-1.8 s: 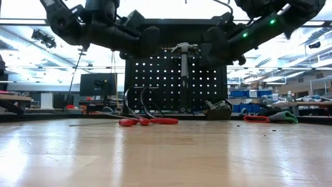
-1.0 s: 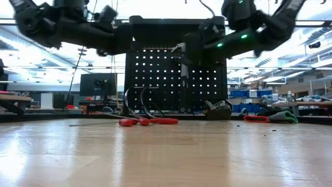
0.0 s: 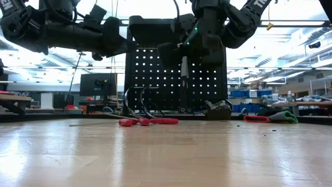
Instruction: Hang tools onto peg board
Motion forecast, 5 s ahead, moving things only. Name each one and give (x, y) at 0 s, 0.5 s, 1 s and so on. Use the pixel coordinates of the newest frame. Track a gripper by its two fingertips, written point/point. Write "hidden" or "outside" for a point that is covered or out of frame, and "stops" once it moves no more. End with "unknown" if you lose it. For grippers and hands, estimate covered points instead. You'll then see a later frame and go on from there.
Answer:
claw hammer with black grip: (184, 78) (184, 78) (184, 78) (184, 78) (184, 78) (184, 78) (183, 78) (184, 78) (184, 73) (182, 63) (199, 86)
robot's left gripper: (134, 49)/(138, 47) (122, 54)/(124, 52) (121, 48)/(124, 45) (122, 53)/(124, 51) (122, 53)/(124, 51) (122, 53)/(124, 52) (122, 53)/(124, 52) (121, 55)/(123, 54) (120, 55)/(122, 55) (120, 57)/(122, 57) (122, 62)/(123, 62)
robot's right gripper: (176, 59)/(190, 55) (166, 61)/(184, 60) (170, 60)/(187, 62) (175, 64)/(190, 66) (172, 63)/(187, 64) (176, 69)/(190, 70) (178, 71)/(187, 72) (179, 70)/(183, 71) (180, 64)/(184, 64) (176, 55)/(181, 55) (180, 76)/(185, 77)

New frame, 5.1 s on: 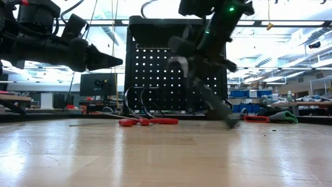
claw hammer with black grip: (203, 92) (217, 105) (232, 122) (232, 125) stops
slim dark tapered tool: hidden hidden hidden (208, 49) (208, 49) (208, 49) (208, 49) (208, 49) (206, 39) (204, 23) (211, 21)
red-handled screwdriver: (154, 121) (145, 120) stops
robot's left gripper: (122, 63)/(123, 63) (122, 63)/(122, 63) (122, 65)/(122, 65) (124, 61)/(123, 61) (122, 60)/(123, 62) (134, 62)/(134, 62) (137, 69)/(137, 69) (134, 79)/(133, 79) (133, 81)/(132, 82) (131, 84)/(131, 84) (131, 84)/(131, 84)
robot's right gripper: (188, 85)/(193, 86) (199, 101)/(207, 104) (209, 38)/(217, 36) (217, 37)/(224, 36) (213, 36)/(218, 34) (214, 37)/(219, 35) (207, 41)/(212, 40) (203, 40)/(207, 39) (205, 36)/(206, 36) (206, 21)/(207, 21) outside

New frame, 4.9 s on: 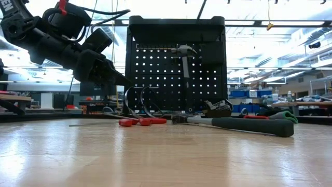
slim dark tapered tool: (201, 10) (248, 61) (296, 112) (288, 127) stops
long slim black tool: (205, 49) (205, 49) (205, 49) (205, 49) (205, 49) (205, 49) (205, 49) (205, 49) (210, 31) (214, 14) (254, 60)
robot's left gripper: (131, 84)/(131, 84) (132, 83)/(131, 83) (134, 79)/(133, 79) (135, 74)/(135, 75) (135, 75)/(134, 76) (131, 84)/(130, 84) stops
robot's right gripper: outside (223, 32)/(224, 34) (259, 91)/(262, 94) (240, 87)/(245, 94) (222, 55)/(228, 57) (211, 24)/(217, 24) (200, 36)/(207, 34) (196, 39)/(201, 37) (201, 33)/(202, 32) outside (234, 39)/(235, 41)

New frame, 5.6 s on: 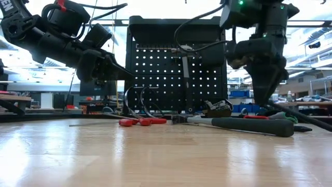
long slim black tool: (302, 116) (305, 122) (307, 127) stops
slim lilac tool: (213, 51) (213, 51) (213, 51) (213, 51) (213, 51) (213, 51) (213, 46) (212, 34) (217, 21) (256, 63) (291, 108)
robot's right gripper: (259, 104)/(261, 105) (235, 70)/(241, 73) (225, 32)/(231, 34) (224, 32)/(229, 38) (218, 40)/(224, 47) (216, 44)/(220, 48) (216, 39)/(217, 39) (214, 22)/(214, 22) outside (234, 47)/(234, 48) (247, 94)/(248, 96)

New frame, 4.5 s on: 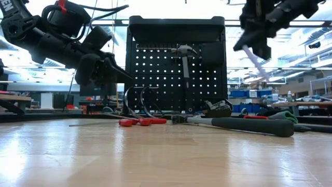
slim lilac tool: (256, 63) (291, 108) (306, 127) stops
thin gray tool: (213, 50) (213, 50) (213, 50) (213, 50) (213, 50) (213, 50) (213, 49) (217, 44) (230, 54) (247, 74) (269, 106)
robot's right gripper: (234, 47)/(234, 48) (247, 94)/(248, 96) (236, 85)/(241, 92) (221, 30)/(228, 30) (220, 32)/(227, 33) (216, 39)/(220, 40) (218, 35)/(218, 36) (216, 20)/(217, 21) (221, 1)/(221, 2) (242, 65)/(242, 66) (244, 97)/(245, 99)

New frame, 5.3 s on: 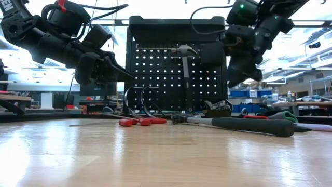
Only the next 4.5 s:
robot's left gripper: (134, 78)/(133, 80) (133, 80)/(132, 82) (132, 82)/(132, 82) (133, 79)/(133, 80) (128, 87)/(129, 88) (121, 66)/(123, 67) (111, 81)/(115, 81) (119, 89)/(128, 87) (122, 99)/(134, 100) (121, 98)/(130, 99)
robot's right gripper: (225, 80)/(229, 86) (216, 70)/(222, 72) (201, 50)/(206, 56) (196, 23)/(200, 26) (190, 8)/(193, 10) (181, 53)/(183, 54) (172, 60)/(174, 61) (172, 59)/(173, 60) stops

